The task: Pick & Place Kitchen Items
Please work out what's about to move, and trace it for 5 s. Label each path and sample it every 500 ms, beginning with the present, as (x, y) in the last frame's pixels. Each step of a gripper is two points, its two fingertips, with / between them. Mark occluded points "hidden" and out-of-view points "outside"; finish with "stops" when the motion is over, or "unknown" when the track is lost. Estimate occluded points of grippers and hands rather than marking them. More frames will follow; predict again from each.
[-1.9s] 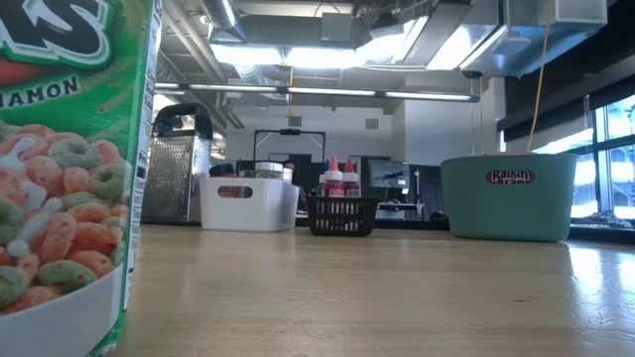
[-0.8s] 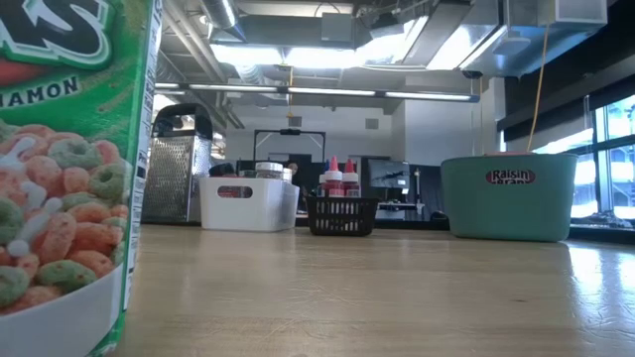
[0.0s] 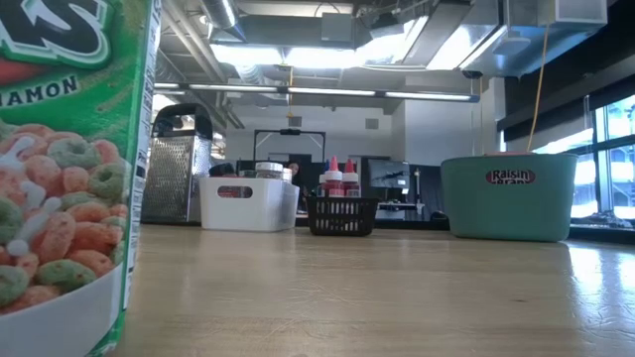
green Apple Jacks cereal box: (45, 154) (45, 154) (45, 154) (45, 154) (44, 153) (44, 153) (40, 153) (27, 151) (31, 152) (39, 155) (48, 157)
robot's left gripper: (104, 62)/(47, 35) (116, 56)/(63, 37) (81, 84)/(19, 54) (27, 189)/outside outside outside outside outside outside outside outside
robot's right gripper: outside outside outside outside outside/(166, 12) outside/(185, 27) outside outside outside/(178, 26) outside/(181, 25) outside/(185, 26)

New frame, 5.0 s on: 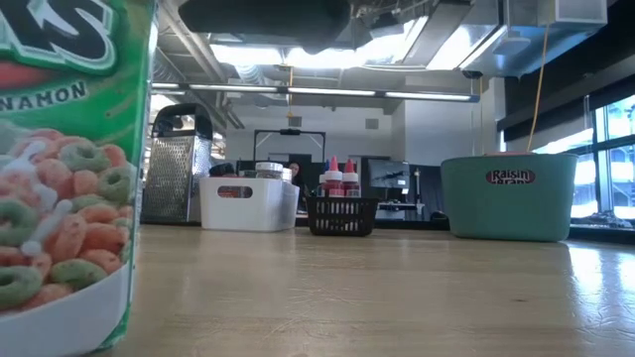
green Apple Jacks cereal box: (48, 157) (50, 156) (50, 158) (45, 153) (47, 155) (47, 155) (51, 151) (189, 94) (394, 30) (463, 42) (490, 78)
robot's left gripper: outside outside outside outside (53, 162)/outside (83, 168)/outside (88, 166)/outside (65, 174)/outside (17, 179)/outside (13, 179)/outside (31, 176)/outside
robot's right gripper: outside/(185, 26) outside/(175, 40) outside/(157, 40) outside outside/(102, 31) outside/(73, 31) outside outside outside outside (498, 63)/(502, 61)

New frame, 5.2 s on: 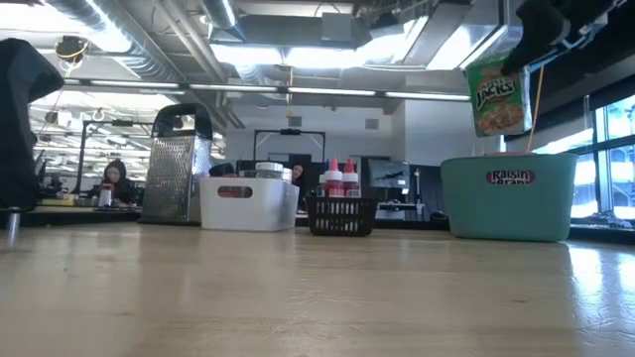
green Apple Jacks cereal box: (499, 94) (488, 121) (485, 127) (477, 124) (493, 135) (487, 145) (492, 168) (492, 194) stops
robot's left gripper: (41, 178)/outside (83, 182)/(12, 146) (73, 185)/outside (72, 186)/outside (61, 186)/outside (50, 185)/outside (58, 183)/outside (57, 183)/outside (184, 111)/(147, 54) (214, 39)/(206, 18) (183, 61)/(183, 60)
robot's right gripper: (504, 70)/(509, 69) (490, 99)/(496, 97) (475, 102)/(481, 101) (477, 102)/(484, 101) (493, 115)/(499, 114) (491, 132)/(497, 131) (493, 142)/(502, 141) (488, 144)/(510, 142) (470, 53)/(474, 73) (488, 9)/(484, 16) (463, 19)/(463, 19)

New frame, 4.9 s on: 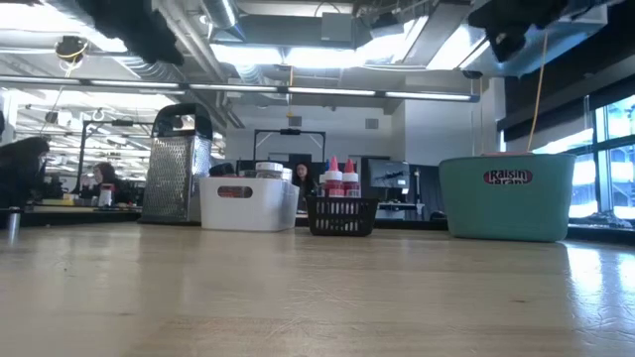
robot's left gripper: (182, 62)/(182, 61) (176, 76)/(176, 76) (179, 111)/(179, 111) (181, 128)/(181, 128) (180, 138)/(180, 138) stops
robot's right gripper: (471, 19)/(471, 20) (454, 65)/(454, 65) (457, 98)/(457, 98) (483, 101)/(483, 101) (508, 70)/(508, 70) (529, 67)/(529, 67) stops

